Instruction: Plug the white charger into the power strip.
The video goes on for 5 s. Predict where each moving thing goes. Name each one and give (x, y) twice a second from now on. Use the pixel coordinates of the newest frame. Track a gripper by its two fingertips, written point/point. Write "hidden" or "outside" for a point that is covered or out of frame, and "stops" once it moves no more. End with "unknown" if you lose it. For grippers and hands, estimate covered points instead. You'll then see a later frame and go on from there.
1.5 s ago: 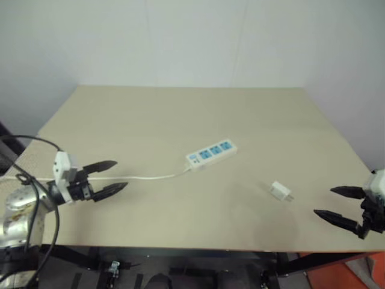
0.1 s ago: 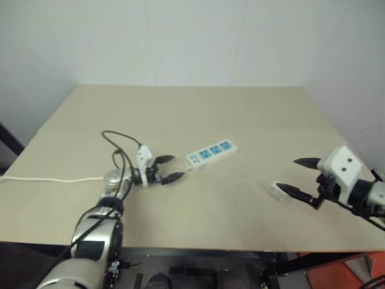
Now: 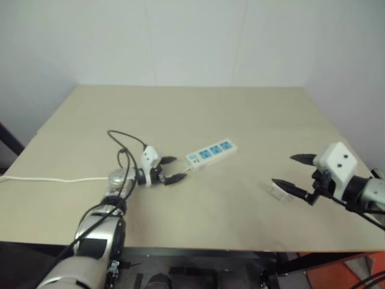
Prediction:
white power strip with blue sockets: (212, 154) (212, 157) (213, 159) (207, 165) (201, 172) (200, 173) (200, 173) (200, 173) (203, 174) (208, 186) (211, 188)
left gripper: (177, 158)/(187, 175) (180, 164)/(186, 174) (183, 170)/(186, 174) (174, 171)/(179, 182) (166, 172)/(173, 191) (172, 168)/(179, 188) (178, 168)/(185, 187) (181, 167)/(188, 186) (183, 169)/(189, 186) (188, 175)/(190, 194) (191, 177)/(192, 197)
right gripper: (289, 157)/(271, 179) (273, 164)/(256, 186) (257, 172)/(241, 192) (256, 174)/(240, 194) (254, 178)/(239, 197) (256, 178)/(240, 197) (257, 180)/(240, 199) (257, 181)/(239, 199) (268, 166)/(251, 185) (281, 173)/(265, 188) (282, 178)/(266, 193)

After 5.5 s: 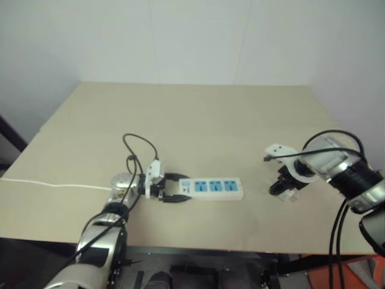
white charger: (285, 193) (283, 192) (252, 180) (225, 176) (197, 173) (200, 174) (202, 175) (201, 175) (200, 175) (200, 176) (201, 178)
right gripper: (282, 181)/(270, 193) (280, 184)/(270, 191) (248, 172)/(240, 180) (222, 167)/(215, 176) (196, 163)/(190, 172) (199, 164)/(193, 173) (201, 165)/(195, 173) (200, 165)/(194, 174) (199, 165)/(194, 174) (199, 167)/(193, 175) (199, 169)/(194, 178)

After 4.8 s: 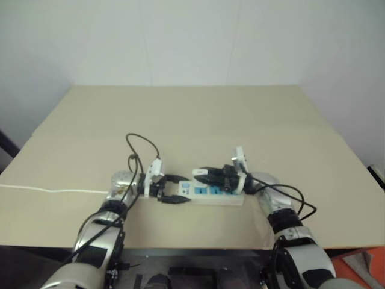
right gripper: (199, 169)/(193, 177) (199, 170)/(194, 180) (195, 172)/(191, 181) (193, 173)/(189, 182) (196, 168)/(192, 186) (202, 170)/(198, 189) (203, 170)/(199, 184) (203, 170)/(198, 184) (202, 170)/(197, 183) (204, 173)/(199, 183) (204, 175)/(199, 185)

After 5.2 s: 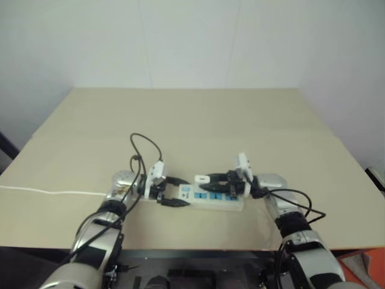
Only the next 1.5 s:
right gripper: (203, 176)/(199, 186) (202, 177)/(197, 188) (199, 175)/(196, 191) (199, 174)/(197, 196)

